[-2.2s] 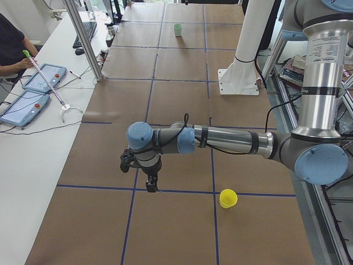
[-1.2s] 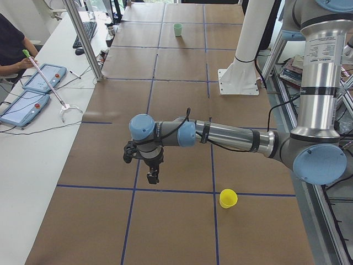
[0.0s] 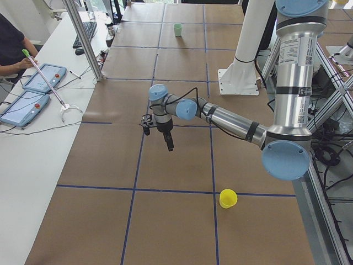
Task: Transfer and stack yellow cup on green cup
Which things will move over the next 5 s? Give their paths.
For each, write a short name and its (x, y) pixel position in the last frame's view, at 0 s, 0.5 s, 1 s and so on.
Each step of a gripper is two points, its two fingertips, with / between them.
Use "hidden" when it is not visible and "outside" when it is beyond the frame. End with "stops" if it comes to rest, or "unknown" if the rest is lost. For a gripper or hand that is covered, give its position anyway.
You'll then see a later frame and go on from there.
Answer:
yellow cup: (228, 199) (228, 199) (228, 199) (228, 199) (228, 199) (228, 199) (228, 199) (231, 209) (227, 217) (205, 208) (177, 177)
robot's left gripper: (171, 151)/(167, 138) (179, 153)/(168, 146) (199, 158)/(183, 158) (216, 175)/(198, 179) (222, 185)/(205, 190) (230, 187)/(213, 193) (233, 198)/(217, 205) (239, 214)/(225, 220) (240, 226)/(226, 230) (211, 223)/(196, 223) (175, 193)/(164, 188)

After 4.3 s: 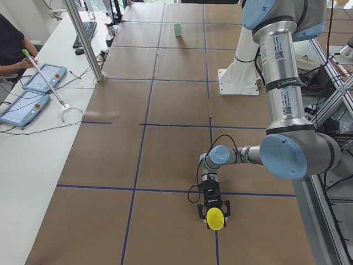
yellow cup: (215, 218) (186, 187) (157, 156) (146, 124) (144, 91) (160, 77) (175, 63) (180, 62) (185, 60) (189, 60) (192, 59)
robot's left gripper: (224, 227)/(209, 229) (187, 205)/(174, 201) (156, 167)/(148, 161) (141, 133)/(138, 125) (141, 100)/(143, 93) (158, 79)/(164, 74) (171, 67)/(179, 64) (177, 63)/(185, 60) (180, 64)/(189, 61) (186, 64)/(194, 61) (188, 63)/(196, 60)
robot's right gripper: (185, 6)/(184, 3) (187, 7)/(186, 4) (186, 7)/(185, 5) (186, 10)/(183, 8) (184, 15)/(181, 13) (180, 22)/(179, 20) (177, 31)/(178, 30) (183, 42)/(185, 41) (187, 47)/(188, 46) (186, 50)/(187, 49) (190, 54)/(191, 52)

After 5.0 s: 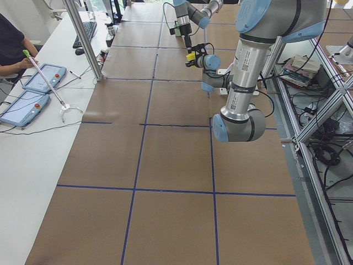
yellow cup: (192, 59) (192, 59) (192, 58) (191, 57) (187, 56) (182, 54) (176, 42) (169, 25) (169, 20) (173, 20) (176, 20)
robot's left gripper: (188, 63)/(196, 60) (188, 62)/(196, 59) (188, 60)/(196, 57) (187, 60)/(198, 55) (187, 60)/(199, 55) (187, 60)/(199, 55) (186, 60)/(197, 55) (183, 61)/(193, 55) (175, 68)/(184, 60) (172, 74)/(180, 66) (172, 74)/(180, 67)
robot's right gripper: (190, 54)/(191, 52) (192, 56)/(193, 54) (193, 57)/(193, 57) (192, 57)/(192, 57) (191, 58)/(191, 58) (184, 56)/(184, 56) (173, 43)/(174, 43) (169, 25)/(169, 25) (173, 20)/(173, 20) (176, 21)/(177, 21) (179, 22)/(179, 21)

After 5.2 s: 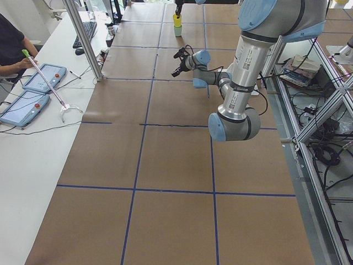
yellow cup: (177, 20) (177, 24) (178, 27) stops
robot's left gripper: (172, 75)/(180, 67) (170, 78)/(178, 70) (156, 97)/(163, 89) (138, 116)/(146, 107) (128, 145)/(139, 132) (150, 175)/(156, 157) (156, 177)/(163, 158) (160, 172)/(166, 153) (162, 171)/(167, 152) (165, 170)/(170, 151) (166, 169)/(171, 151)
robot's right gripper: (179, 22)/(179, 22) (178, 23)/(180, 20) (175, 14)/(178, 10) (174, 6)/(175, 2) (176, 5)/(176, 1) stops

